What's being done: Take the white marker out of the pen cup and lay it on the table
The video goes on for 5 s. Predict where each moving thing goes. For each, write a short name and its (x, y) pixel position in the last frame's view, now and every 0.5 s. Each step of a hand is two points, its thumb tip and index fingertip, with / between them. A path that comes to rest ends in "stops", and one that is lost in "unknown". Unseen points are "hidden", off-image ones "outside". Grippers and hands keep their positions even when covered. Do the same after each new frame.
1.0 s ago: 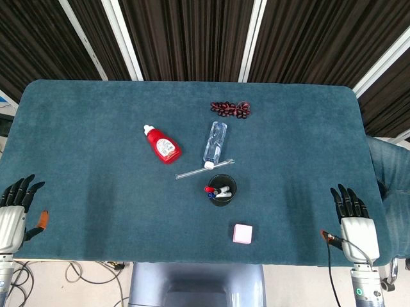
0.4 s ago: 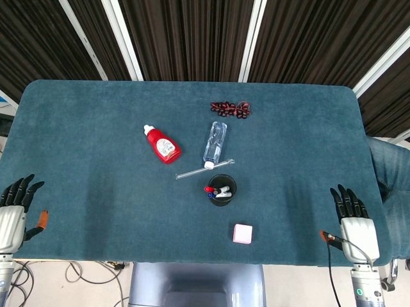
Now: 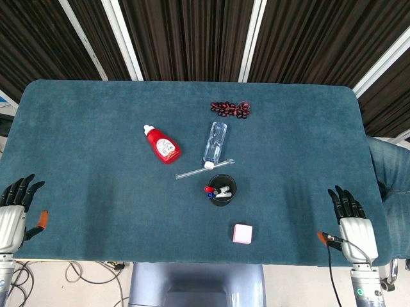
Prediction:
right robot hand: (318, 233)/(329, 190) (309, 232)/(321, 185) (277, 209)/(277, 173) (254, 200)/(253, 180) (242, 200)/(240, 183) (231, 198)/(229, 182) (224, 197)/(221, 182) (221, 197)/(218, 184) (219, 196)/(216, 185) stops

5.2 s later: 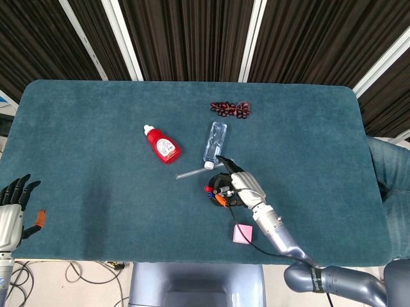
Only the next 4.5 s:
white marker with black cap: (222, 190) (222, 189) (227, 181) (244, 165) (256, 166) (256, 178) (247, 191) (241, 200) stops
right robot hand: (216, 195)/(215, 187) (217, 194)/(216, 186) (224, 184)/(224, 177) (246, 166)/(247, 160) (259, 166)/(261, 161) (259, 179)/(259, 168) (255, 190)/(257, 159) (268, 193)/(272, 148) (309, 209)/(314, 164) (327, 230)/(332, 187)

